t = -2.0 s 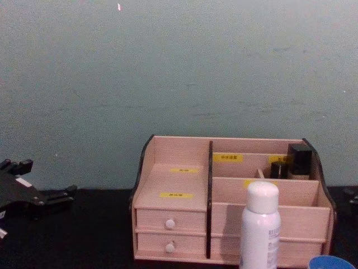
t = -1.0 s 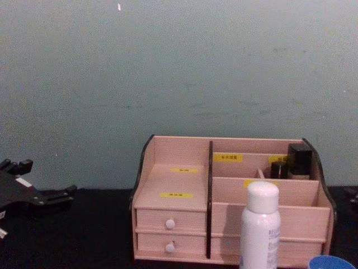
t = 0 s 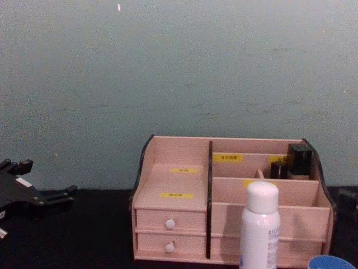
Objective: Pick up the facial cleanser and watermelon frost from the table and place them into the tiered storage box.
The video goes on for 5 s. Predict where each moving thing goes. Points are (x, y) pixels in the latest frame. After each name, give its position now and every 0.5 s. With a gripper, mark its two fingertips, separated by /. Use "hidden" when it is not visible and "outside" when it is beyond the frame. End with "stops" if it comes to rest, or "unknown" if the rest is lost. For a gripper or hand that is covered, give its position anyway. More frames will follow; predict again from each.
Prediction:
white spray bottle: (260, 235) (260, 235) (260, 235) (260, 235) (260, 235) (260, 235) (260, 235) (260, 235) (261, 234) (259, 208) (255, 165)
robot's right gripper: (343, 197)/outside (318, 235)/(343, 195) (285, 248)/(309, 210) (261, 252)/(286, 217) (247, 245)/(274, 215) (242, 245)/(270, 216) (241, 243)/(269, 215) (243, 241)/(267, 215) (246, 236)/(263, 219) (246, 235)/(262, 217) (244, 168)/(260, 154)

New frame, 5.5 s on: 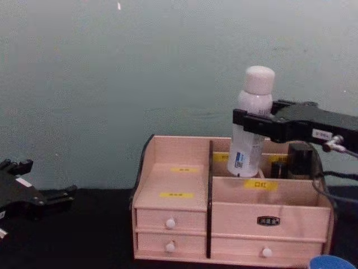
white spray bottle: (251, 122) (248, 126) (244, 131) (244, 144) (244, 152) (244, 153) (240, 156) (235, 159) stops
robot's right gripper: (238, 116)/(257, 106) (232, 115)/(251, 105) (231, 125)/(250, 115) (232, 140)/(250, 130) (232, 150)/(251, 140) (233, 150)/(251, 140) (229, 152)/(254, 139) (227, 153)/(258, 137) (242, 136)/(273, 118) (272, 143)/(300, 122) (303, 181)/(326, 154)

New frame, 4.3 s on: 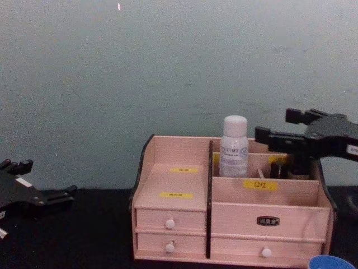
robot's right gripper: (259, 134)/(289, 115) (290, 162)/(316, 137) (314, 217)/(335, 185) (319, 258)/(339, 223) outside/(341, 239) outside/(340, 252) outside/(340, 259) outside/(338, 260) outside/(336, 260) outside/(336, 260) outside/(332, 262)

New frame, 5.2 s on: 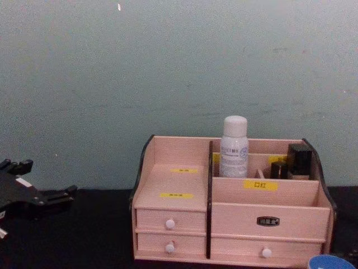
cream jar with blue lid: (330, 268) (329, 268) (320, 263) (290, 239) (252, 205) (215, 171) (198, 162) (186, 159) (180, 162) (180, 164) (180, 169)
robot's right gripper: outside/(332, 263) outside/(332, 263) outside/(326, 249) (279, 234)/(293, 211) (238, 183)/(254, 162) (202, 160)/(220, 140) (177, 154)/(197, 136) (168, 151)/(188, 136) (167, 158)/(187, 144) stops

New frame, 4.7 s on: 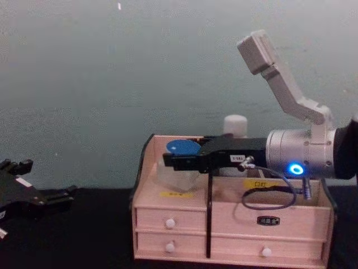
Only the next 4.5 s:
cream jar with blue lid: (180, 165) (180, 171) stops
robot's right gripper: (168, 159)/(188, 145) (164, 162)/(191, 143) (166, 157)/(194, 137) (202, 161)/(227, 138) (308, 157)/(338, 134) outside (345, 181)/outside stops

